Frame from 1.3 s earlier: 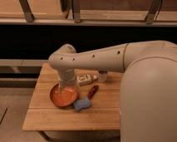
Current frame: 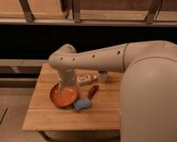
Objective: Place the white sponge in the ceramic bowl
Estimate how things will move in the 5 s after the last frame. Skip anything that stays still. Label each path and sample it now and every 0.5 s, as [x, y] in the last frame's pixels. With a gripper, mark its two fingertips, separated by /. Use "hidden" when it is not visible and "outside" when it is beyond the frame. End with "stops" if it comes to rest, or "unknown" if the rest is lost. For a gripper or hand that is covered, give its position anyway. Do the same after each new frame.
robot's right gripper: [62, 93]/[79, 91] [62, 93]/[79, 92] [62, 93]/[79, 91] [49, 90]/[66, 85] [62, 91]/[78, 89] [74, 90]/[89, 90] [74, 90]/[89, 90] [80, 98]/[95, 97] [86, 101]/[101, 103] [81, 103]/[96, 104] [79, 104]/[94, 105]

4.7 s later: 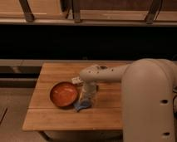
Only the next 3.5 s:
blue-gray sponge: [82, 104] [81, 105] [80, 106] [83, 104] [82, 98] [75, 95] [67, 98] [68, 98]
robot's right gripper: [80, 103]/[95, 104] [79, 105]/[93, 105] [83, 106]/[88, 106] [89, 104]/[90, 104] [90, 96]/[91, 96] [80, 89]/[81, 89] [72, 94]/[74, 94] [67, 96]/[79, 93]

